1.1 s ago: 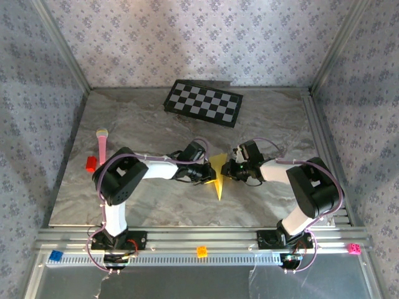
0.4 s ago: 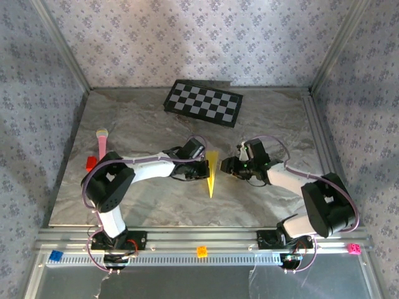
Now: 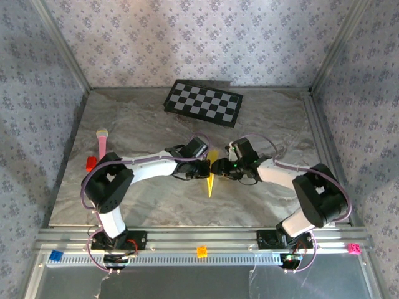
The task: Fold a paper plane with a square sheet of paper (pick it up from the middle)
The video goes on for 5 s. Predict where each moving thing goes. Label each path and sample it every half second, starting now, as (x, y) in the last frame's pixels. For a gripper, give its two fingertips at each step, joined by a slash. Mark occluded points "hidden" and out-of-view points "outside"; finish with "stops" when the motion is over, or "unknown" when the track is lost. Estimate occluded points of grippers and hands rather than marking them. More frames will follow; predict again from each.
yellow paper plane: (211, 169) (211, 171) (211, 171) (211, 171) (211, 171) (211, 171) (210, 170) (206, 169) stops
robot's right gripper: (212, 171)/(220, 173) (215, 173)/(219, 174) (216, 173)/(217, 173) (216, 173)/(217, 174) (216, 173)/(217, 174) (216, 173)/(217, 174) (216, 173)/(217, 174) (216, 171)/(220, 173) (226, 169)/(233, 172) stops

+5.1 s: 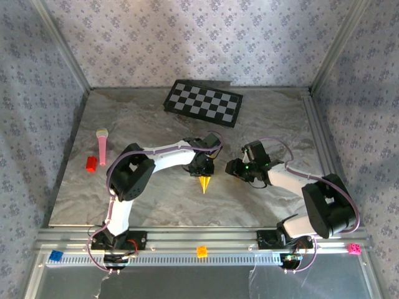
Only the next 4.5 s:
robot's left gripper: (204, 175)/(207, 175) (203, 175)/(209, 176) (202, 174)/(210, 174) (200, 173)/(207, 173) (199, 171)/(207, 170) (196, 163)/(206, 162) (130, 150)/(151, 146) (111, 157)/(132, 154) (119, 143)/(139, 145) (115, 144)/(136, 143)
robot's right gripper: (227, 170)/(234, 173) (228, 169)/(235, 172) (232, 169)/(239, 172) (233, 168)/(239, 172) (233, 168)/(239, 172) (234, 168)/(242, 171) (265, 140)/(285, 141) (261, 144)/(279, 142) (265, 144)/(286, 144) (265, 144)/(286, 144)

